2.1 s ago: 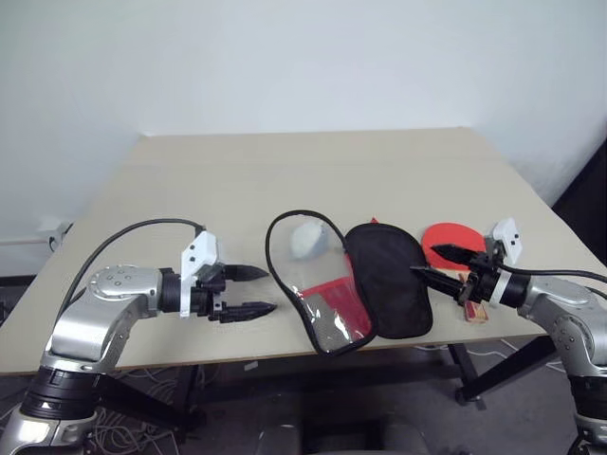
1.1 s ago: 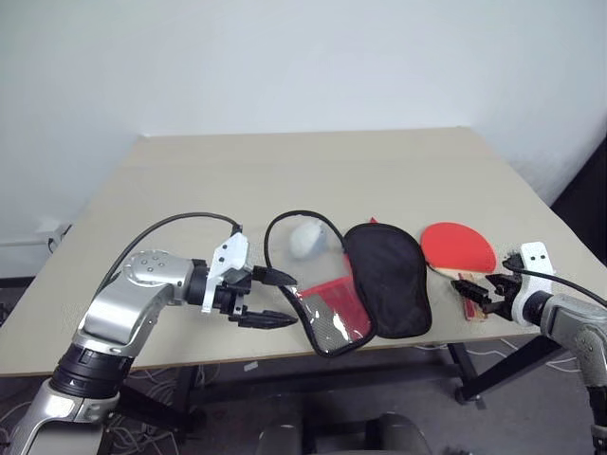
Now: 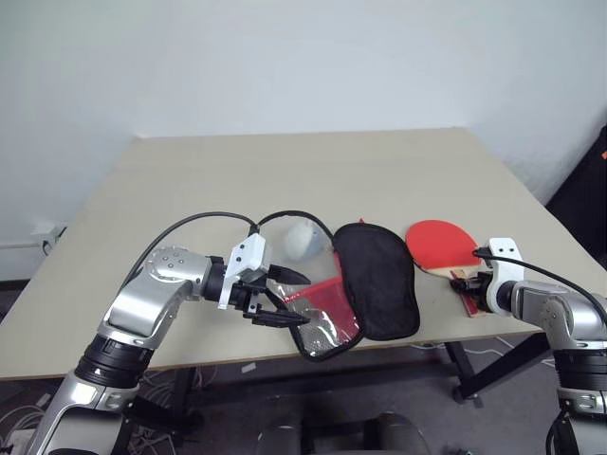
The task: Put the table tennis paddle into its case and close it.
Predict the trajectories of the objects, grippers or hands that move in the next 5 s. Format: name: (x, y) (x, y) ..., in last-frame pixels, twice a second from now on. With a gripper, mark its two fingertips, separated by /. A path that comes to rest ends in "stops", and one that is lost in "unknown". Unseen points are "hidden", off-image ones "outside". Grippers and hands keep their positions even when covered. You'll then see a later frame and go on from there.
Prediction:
red table tennis paddle: (449, 258) (485, 245) (421, 237) (377, 244) (371, 258) (372, 263) (373, 265) (373, 265) (374, 265) stops
red and black paddle case: (338, 283) (342, 282) (338, 283) (336, 283) (330, 283) (330, 283) (333, 280) (333, 280) (334, 279) (345, 276) (367, 274)
left gripper: (311, 282)/(311, 320) (311, 282)/(310, 318) (312, 274)/(312, 310) (314, 273)/(314, 309) (316, 275)/(316, 311) (316, 275)/(316, 311) (316, 275)/(316, 310) (277, 257)/(283, 287) (245, 255)/(254, 277) (281, 267)/(287, 284) (342, 257)/(349, 275)
right gripper: (451, 283)/(467, 281) (482, 269)/(496, 266) (428, 266)/(443, 262) (384, 274)/(400, 271) (378, 288)/(394, 284) (377, 290)/(394, 287) (368, 280)/(399, 276) (383, 234)/(417, 235) (394, 224)/(426, 223) (409, 211)/(438, 203) (423, 193)/(452, 185)

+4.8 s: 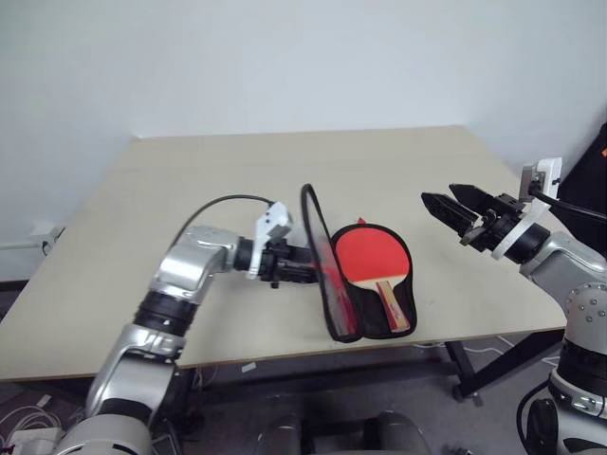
red table tennis paddle: (376, 265) (381, 264) (382, 264) (381, 264) (382, 264) (384, 264) (385, 264) (387, 274) (386, 293) stops
red and black paddle case: (358, 272) (380, 278) (381, 278) (381, 278) (382, 278) (383, 278) (385, 278) (389, 288) (388, 309) stops
blue and white plush zipper charm: (303, 237) (309, 230) (313, 230) (314, 229) (315, 229) (316, 229) (317, 228) (318, 234) (318, 246) (319, 250) (318, 251)
left gripper: (327, 258)/(333, 277) (363, 256)/(373, 272) (360, 268)/(366, 276) (359, 275)/(364, 279) (351, 276)/(356, 280) (356, 279)/(361, 283) (361, 282)/(366, 285) (364, 291)/(368, 295) (361, 314)/(366, 319) (360, 317)/(364, 322) (344, 290)/(348, 293)
right gripper: (421, 194)/(449, 185) (426, 191)/(456, 185) (423, 196)/(453, 194) (422, 200)/(451, 202) (421, 205)/(451, 208) (422, 207)/(451, 211) (422, 209)/(451, 213) (421, 204)/(450, 209) (418, 204)/(447, 209) (416, 202)/(447, 204) (403, 216)/(430, 215)

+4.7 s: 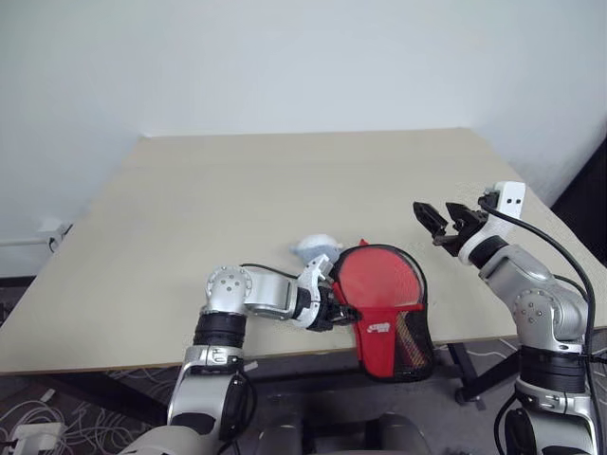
blue and white plush zipper charm: (318, 250) (318, 251) (318, 251) (319, 253) (321, 255) (321, 255) (320, 253) (317, 243) (319, 226) (343, 217) (363, 213)
left gripper: (358, 313)/(362, 317) (335, 274)/(339, 278) (314, 230)/(316, 233) (323, 237)/(329, 247) (330, 242)/(339, 258) (331, 246)/(339, 258) (330, 244)/(336, 250) (324, 232)/(328, 236) (323, 215)/(328, 219) (349, 209)/(354, 211) (369, 205)/(375, 208)
right gripper: (414, 202)/(446, 203) (396, 226)/(419, 224) (379, 246)/(396, 244) (363, 259)/(386, 254) (353, 270)/(378, 261) (365, 272)/(382, 260) (364, 275)/(380, 262) (363, 277)/(378, 264) (360, 281)/(375, 268) (359, 287)/(375, 274) (359, 291)/(375, 277)

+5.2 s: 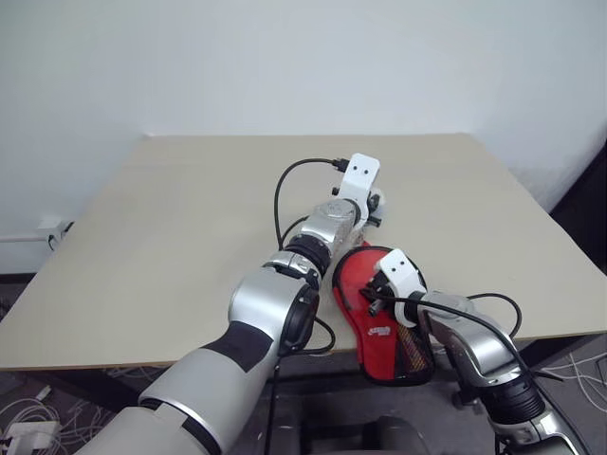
blue and white plush zipper charm: (367, 206) (391, 226) (397, 246) (394, 246) (390, 246) (387, 247) (386, 247) (384, 247) (383, 245) (381, 244) (414, 249)
left gripper: (373, 198)/(378, 201) (396, 221)/(402, 225) (406, 247)/(411, 256) (384, 209)/(395, 225) (362, 170)/(379, 193) (342, 223)/(350, 249) (366, 264)/(372, 294) (382, 275)/(391, 307) stops
right gripper: (359, 291)/(375, 277) (359, 291)/(375, 277) (358, 290)/(373, 276) (356, 292)/(372, 280) (354, 295)/(371, 284) (363, 256)/(387, 245) (373, 227)/(403, 216) (380, 224)/(404, 216) (380, 235)/(394, 228) (380, 246)/(383, 240) (414, 251)/(417, 245)

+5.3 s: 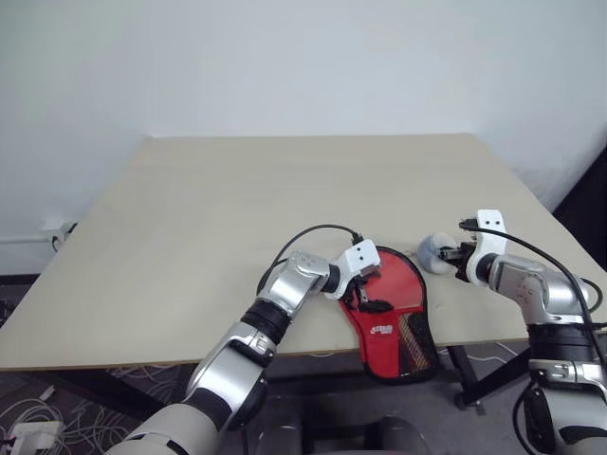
red table tennis paddle: (386, 296) (399, 298) (407, 302) (406, 303) (403, 303) (404, 304) (408, 306) (416, 311) stops
red and black paddle case: (387, 313) (400, 315) (406, 320) (404, 323) (401, 323) (403, 324) (407, 327) (414, 333) stops
blue and white plush zipper charm: (438, 254) (488, 304) (493, 350) (486, 365) (483, 365) (484, 371) (484, 385) (503, 400) (479, 400) (468, 409) (457, 418)
left gripper: (381, 275)/(394, 307) (385, 275)/(397, 307) (386, 276)/(399, 308) (393, 277)/(404, 309) (404, 278)/(411, 308) (409, 278)/(415, 310) (411, 280)/(418, 312) stops
right gripper: (438, 255)/(441, 249) (491, 309)/(494, 302) (496, 356)/(500, 349) (488, 371)/(492, 365) (485, 371)/(490, 366) (486, 376)/(491, 372) (487, 393)/(492, 388) (510, 413)/(515, 407) (483, 407)/(487, 402) (486, 410)/(487, 383) (489, 413)/(486, 365)

